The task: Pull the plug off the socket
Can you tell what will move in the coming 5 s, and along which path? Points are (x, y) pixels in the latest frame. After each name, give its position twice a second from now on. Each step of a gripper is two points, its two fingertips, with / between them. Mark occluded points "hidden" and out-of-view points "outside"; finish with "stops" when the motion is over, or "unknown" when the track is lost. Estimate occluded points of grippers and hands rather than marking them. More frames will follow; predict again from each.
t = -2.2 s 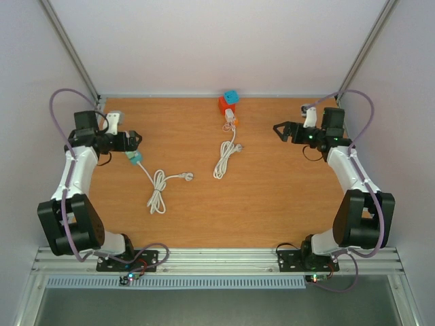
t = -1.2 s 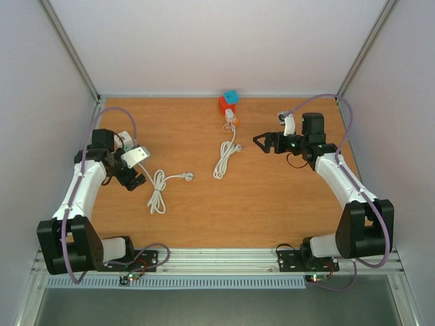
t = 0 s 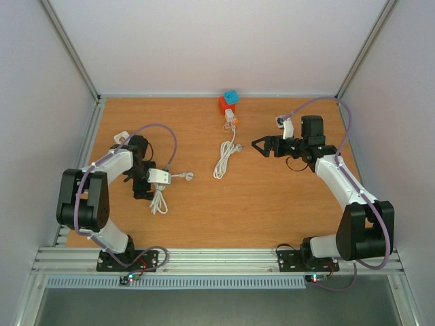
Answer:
teal power strip: (127, 147) (139, 156) (154, 167) (171, 174) (187, 179) (196, 181) stops
white cube adapter: (123, 140) (135, 149) (150, 159) hidden hidden hidden (194, 175) stops
small green plug: hidden hidden hidden (189, 181) (198, 181) (207, 181) hidden (207, 181) stops
teal strip's bundled white cord: (160, 190) (179, 195) (201, 202) (224, 203) (246, 202) (258, 201) stops
robot's left gripper: (155, 177)/(152, 199) (171, 185)/(167, 204) (198, 192)/(195, 210) (228, 196)/(226, 213) (251, 194)/(251, 210) (253, 181)/(253, 203) (217, 172)/(219, 196) (184, 158)/(194, 180) (167, 152)/(180, 169) stops
robot's right gripper: (252, 147)/(266, 135) (253, 146)/(267, 134) (257, 144)/(271, 131) (266, 140)/(282, 128) (274, 138)/(290, 127) (273, 139)/(289, 125) (253, 151)/(264, 131) (217, 181)/(221, 159) (208, 188)/(210, 166) (204, 186)/(204, 171) (204, 182)/(204, 176)

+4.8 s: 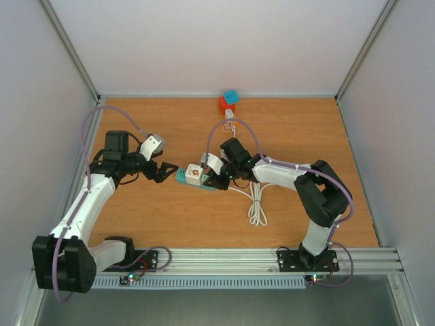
teal power strip: (196, 181) (197, 185) (205, 201) stops
white cube adapter: (194, 175) (195, 180) (204, 197) (204, 198) (205, 198) (203, 194) (200, 187) (197, 181) (167, 148) (136, 121) (126, 121)
small green plug: (207, 181) (208, 185) (217, 200) stops
teal strip's bundled white cord: (258, 200) (260, 203) (274, 213) stops
robot's left gripper: (163, 151)/(178, 168) (169, 160)/(178, 181) (190, 182)/(191, 206) (202, 186)/(200, 209) (204, 189)/(203, 204) (203, 190)/(203, 205) (204, 186)/(204, 201) (193, 168)/(194, 184) (164, 138)/(168, 153) (130, 110)/(139, 121) (119, 116)/(129, 125)
robot's right gripper: (204, 183)/(204, 174) (208, 188)/(207, 182) (217, 202)/(216, 196) stops

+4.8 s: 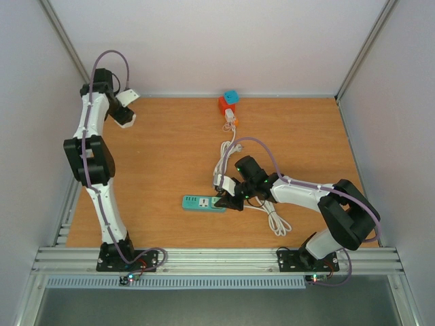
robot's left gripper: (122, 110)/(131, 120) (118, 118)/(128, 126) (118, 116)/(129, 125) (119, 114)/(133, 125) (128, 115)/(142, 127) (157, 125)/(167, 145) (194, 167)/(194, 188) (217, 192)/(213, 210) (218, 198)/(217, 209) (218, 199)/(217, 206) (217, 198)/(216, 205)
robot's right gripper: (216, 203)/(214, 197) (215, 203)/(214, 197) (215, 203)/(214, 197) (215, 203)/(214, 197) (216, 204)/(215, 194) (215, 200)/(214, 182) (229, 199)/(230, 181) (233, 203)/(234, 185) stops

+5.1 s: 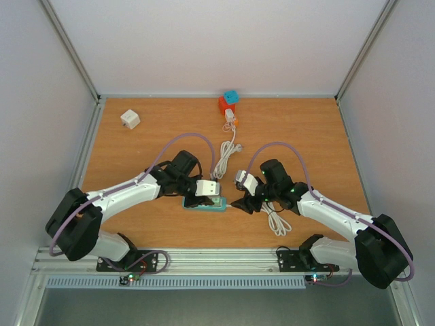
teal power strip: (204, 203) (204, 203) (204, 203) (204, 203) (204, 203) (204, 203) (204, 203) (204, 203) (205, 202) (227, 190) (257, 177)
small green plug: (215, 200) (189, 169) (167, 146) (133, 133) (128, 132) (126, 137) stops
teal strip's bundled white cord: (273, 213) (273, 213) (273, 213) (273, 213) (273, 213) (273, 213) (273, 213) (273, 213) (273, 213) (288, 216) (299, 216)
orange strip's bundled white cord: (226, 157) (226, 157) (226, 157) (226, 157) (226, 157) (226, 157) (226, 157) (226, 157) (226, 157) (227, 156) (245, 145)
robot's left gripper: (214, 196)/(213, 203) (193, 168)/(195, 175) (156, 140)/(160, 143) (129, 131)/(133, 131) (123, 132)/(127, 131) (118, 134)/(127, 132) (111, 133)/(129, 132) (116, 130)/(134, 133) (117, 128)/(137, 132) (119, 129)/(138, 135) (124, 129)/(144, 137)
robot's right gripper: (233, 204)/(234, 186) (233, 205)/(234, 183) (228, 195)/(232, 168) (227, 193)/(231, 167) (226, 193)/(231, 167) (223, 195)/(226, 169) (215, 206)/(214, 181) (214, 209)/(213, 185) (222, 208)/(221, 194) (242, 197)/(242, 185) (269, 186)/(270, 174)

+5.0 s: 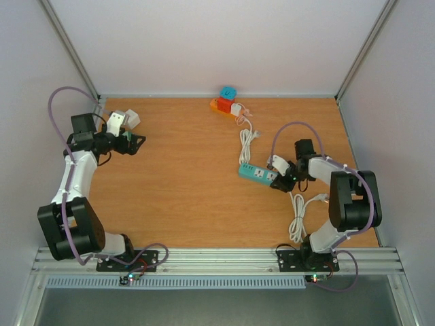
teal power strip: (260, 175) (284, 161) (309, 146) (317, 137) (322, 135) (312, 128) stops
teal strip's bundled white cord: (300, 216) (307, 205) (322, 188) (327, 178) (328, 176) stops
orange strip's bundled white cord: (247, 144) (264, 129) (275, 120) stops
robot's left gripper: (126, 129)/(146, 138) (126, 131)/(146, 141) (125, 132)/(145, 142) (121, 131)/(142, 140) (120, 129)/(142, 138) (121, 124)/(142, 131) (126, 126)/(144, 134) (134, 138)/(151, 144) (132, 132)/(151, 138) (137, 142)/(154, 150) (135, 143)/(154, 152)
robot's right gripper: (274, 184)/(275, 172) (298, 171)/(302, 160) (319, 156)/(324, 146) (328, 148)/(333, 138) (327, 144)/(334, 137) (312, 136)/(323, 128) (310, 131)/(324, 122) (298, 127)/(311, 115) (293, 127)/(305, 114) (278, 118)/(289, 105) (268, 119)/(278, 106)

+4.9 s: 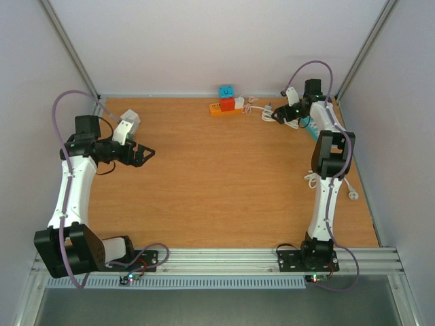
orange power strip with red, blue and white adapters: (226, 104) (226, 104) (225, 104) (225, 107) (224, 119) (221, 136) stops
orange strip's bundled white cord: (277, 117) (276, 121) (264, 137) (250, 154) (235, 171) (234, 190) (259, 187) (263, 185) stops
robot's right gripper: (273, 117)/(284, 104) (267, 120)/(276, 109) (263, 132)/(268, 126) (246, 155)/(249, 148) (230, 175)/(230, 167) (231, 195)/(231, 187) (258, 188)/(258, 180) (262, 183)/(265, 165) (242, 149)/(253, 131) (223, 131)/(235, 119) (215, 136)/(228, 125)

